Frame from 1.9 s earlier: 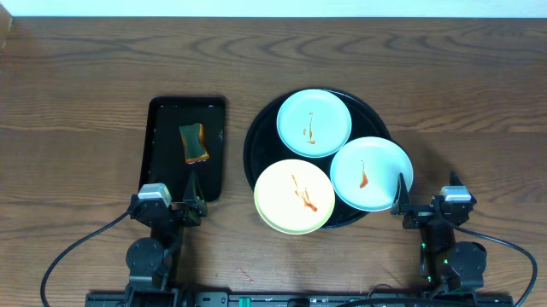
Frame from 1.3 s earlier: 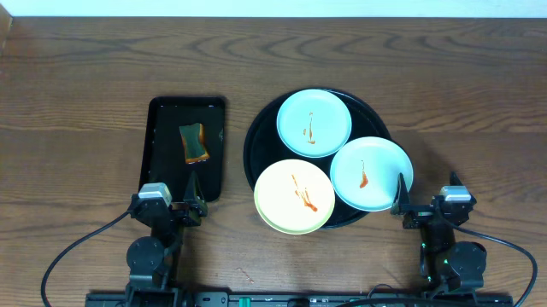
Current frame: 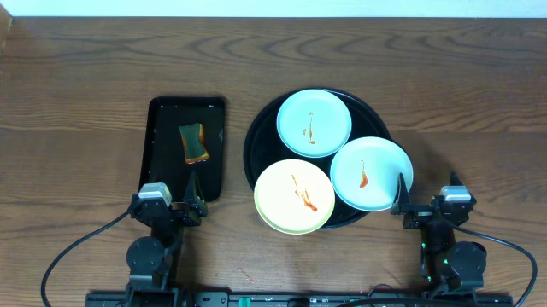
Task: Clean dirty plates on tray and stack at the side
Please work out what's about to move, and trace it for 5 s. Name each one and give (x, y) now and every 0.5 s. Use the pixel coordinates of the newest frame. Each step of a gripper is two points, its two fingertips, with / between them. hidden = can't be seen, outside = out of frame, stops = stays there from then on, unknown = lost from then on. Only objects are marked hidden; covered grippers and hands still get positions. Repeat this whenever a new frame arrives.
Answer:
robot's left gripper: (158, 177)/(193, 174) (158, 177)/(193, 174) (158, 177)/(193, 174) (158, 177)/(193, 174) (158, 177)/(193, 174) (158, 177)/(193, 174) (159, 178)/(193, 175) (159, 183)/(193, 177) (160, 166)/(195, 159) (162, 160)/(196, 153) (165, 159)/(199, 152)
robot's right gripper: (401, 175)/(448, 174) (401, 175)/(448, 174) (401, 175)/(448, 174) (401, 175)/(448, 174) (401, 175)/(448, 174) (401, 175)/(448, 174) (400, 175)/(448, 174) (397, 176)/(444, 173) (400, 175)/(447, 174) (395, 171)/(441, 175) (387, 159)/(430, 160)

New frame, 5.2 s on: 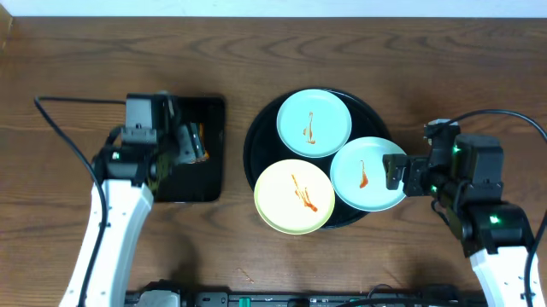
robot's left gripper: (157, 143)/(192, 136) (172, 144)/(198, 139) (179, 145)/(202, 141) (180, 141)/(202, 136) (186, 148)/(202, 144) (186, 144)/(201, 141) (187, 145)/(201, 142) (185, 142)/(200, 138) (184, 143)/(201, 139) (193, 144)/(195, 144) (187, 148)/(188, 148)

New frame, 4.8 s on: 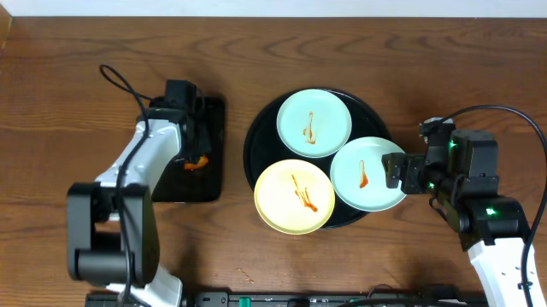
green and orange sponge: (195, 150) (193, 141) (192, 132) (192, 114) (196, 124) (208, 145) (223, 143) (229, 136) (222, 113) (253, 100) (291, 102)
black rectangular tray: (183, 149) (183, 149) (183, 149) (183, 149) (183, 149) (186, 149) (195, 147) (203, 147) stops
robot's left gripper: (191, 150)/(192, 150) (188, 141)/(189, 141) (186, 136)/(188, 136) (186, 109)/(188, 109) (190, 125)/(192, 124) (207, 149)/(208, 149) (228, 143)/(229, 143) (226, 139)/(227, 139) (215, 109)/(217, 109) (237, 102)/(238, 101) (290, 102)/(292, 102)
robot's right gripper: (383, 158)/(422, 157) (381, 127)/(410, 125) (354, 103)/(369, 100) (349, 109)/(362, 107) (349, 108)/(361, 106) (349, 108)/(361, 106) (349, 109)/(361, 107) (349, 111)/(361, 109) (349, 111)/(361, 109) (349, 109)/(361, 107) (347, 99)/(360, 97)

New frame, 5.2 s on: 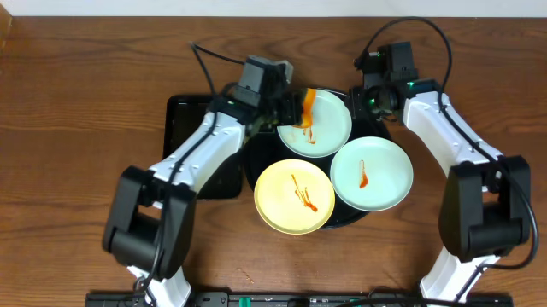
green and orange sponge: (303, 108) (325, 125) (320, 131) (305, 124) (291, 119) (299, 133) (271, 134) (240, 134) (210, 134) stops
light blue plate: (314, 123) (314, 124) (310, 125) (309, 125) (309, 125) (309, 125) (308, 126) (307, 126) (306, 126) (310, 109) (323, 100)
robot's left gripper: (301, 108)/(302, 108) (326, 127)/(327, 127) (318, 127)/(319, 127) (294, 126)/(295, 126) (295, 112)/(296, 112) (296, 133)/(298, 133) (271, 115)/(273, 116) (224, 125)/(225, 124) (202, 131)/(203, 131) stops
robot's right gripper: (346, 103)/(358, 101) (345, 117)/(350, 117) (343, 120)/(343, 120) (344, 122)/(344, 122) (344, 122)/(344, 122) (343, 123)/(343, 123) (343, 123)/(343, 123) (339, 122)/(347, 123) (339, 121)/(339, 121) (347, 98)/(347, 98) (357, 83)/(357, 83)

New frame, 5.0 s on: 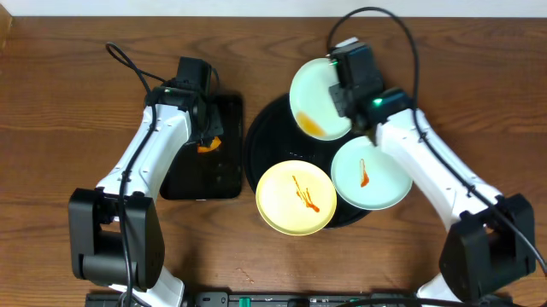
green and orange sponge: (208, 135) (208, 135) (208, 135) (208, 135) (208, 135) (208, 135) (208, 135) (208, 134) (210, 133) (248, 123) (304, 126)
light blue plate: (324, 99) (329, 96) (342, 101) (391, 109) (443, 127) (449, 139) (446, 140) stops
light blue plate: (373, 172) (373, 172) (373, 172) (373, 172) (373, 172) (373, 172) (372, 172) (370, 167) (362, 140) (339, 127) (327, 133)
robot's left gripper: (202, 132)/(203, 132) (202, 132)/(204, 132) (202, 132)/(204, 131) (202, 131)/(204, 131) (202, 131)/(204, 131) (202, 131)/(204, 131) (202, 131)/(204, 131) (202, 132)/(204, 131) (202, 132)/(204, 131) (240, 120)/(241, 120) (300, 125)/(302, 125)
robot's right gripper: (356, 82)/(356, 82) (344, 77)/(344, 77) (355, 82)/(355, 82) (438, 102)/(438, 102) (494, 137)/(494, 137) (476, 140)/(492, 148) (418, 156)/(433, 163) (395, 182)/(400, 184) (400, 148)/(400, 148) (377, 127)/(377, 127) (363, 136)/(363, 136)

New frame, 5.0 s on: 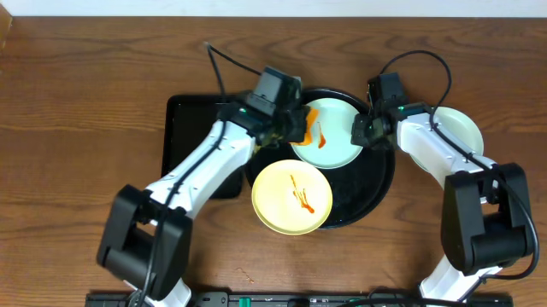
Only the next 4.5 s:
green and orange sponge: (304, 126) (331, 137) (325, 140) (302, 136) (269, 125) (218, 132) (213, 134) stops
light blue plate: (327, 133) (327, 133) (324, 136) (322, 136) (321, 136) (318, 135) (311, 129) (337, 112) (348, 106) (355, 103)
yellow plate: (291, 197) (291, 197) (291, 201) (291, 202) (291, 202) (293, 203) (301, 207) stops
robot's left gripper: (300, 125)/(302, 125) (329, 136)/(331, 136) (321, 138)/(322, 138) (291, 134)/(293, 134) (258, 128)/(259, 128) (208, 129)/(209, 129) stops
robot's right gripper: (363, 136)/(363, 136) (363, 137)/(363, 137) (360, 143)/(360, 143) (359, 143)/(359, 143) (357, 142)/(360, 143) (354, 142)/(354, 142) (342, 130)/(342, 130) (372, 105)/(372, 105) (375, 98)/(375, 98) (378, 92)/(378, 92)

